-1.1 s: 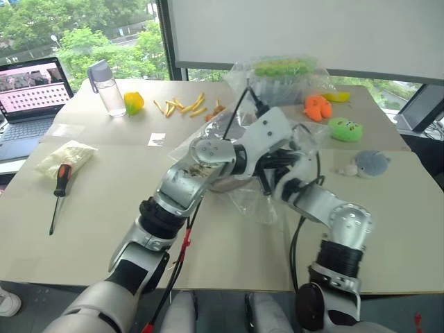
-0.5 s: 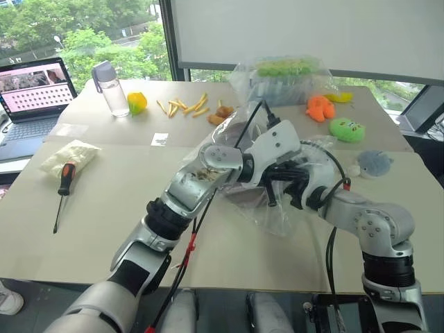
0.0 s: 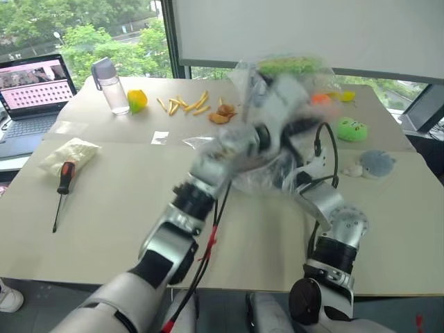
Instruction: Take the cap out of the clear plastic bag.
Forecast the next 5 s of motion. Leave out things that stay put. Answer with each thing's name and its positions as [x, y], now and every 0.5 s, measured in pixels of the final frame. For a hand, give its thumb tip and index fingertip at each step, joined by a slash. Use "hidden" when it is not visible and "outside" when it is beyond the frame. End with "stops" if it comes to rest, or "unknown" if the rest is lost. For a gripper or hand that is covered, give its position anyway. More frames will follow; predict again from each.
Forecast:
brown cap: [250, 154] [247, 156] [257, 157] [293, 137] [332, 113] [371, 89] [348, 79] [312, 93] [283, 98] [275, 120] [266, 141]
clear plastic bag: [258, 139] [262, 137] [263, 139] [274, 139] [282, 143] [290, 147] [264, 161] [243, 170] [241, 175] [236, 178] [231, 182]
left robot hand: [300, 161]/[322, 121] [287, 133]/[302, 86] [294, 145]/[313, 99] [298, 149]/[320, 104] [297, 149]/[321, 105] [297, 150]/[321, 105] [250, 172]/[271, 133] [225, 190]/[245, 156] [214, 185]/[239, 151] [185, 162]/[217, 127] [156, 139]/[196, 102]
right robot hand: [270, 173]/[268, 162] [267, 175]/[266, 164] [280, 164]/[278, 155] outside outside outside outside [377, 94]/[383, 79] [320, 92]/[323, 82] [305, 122]/[308, 113] [291, 151]/[292, 144]

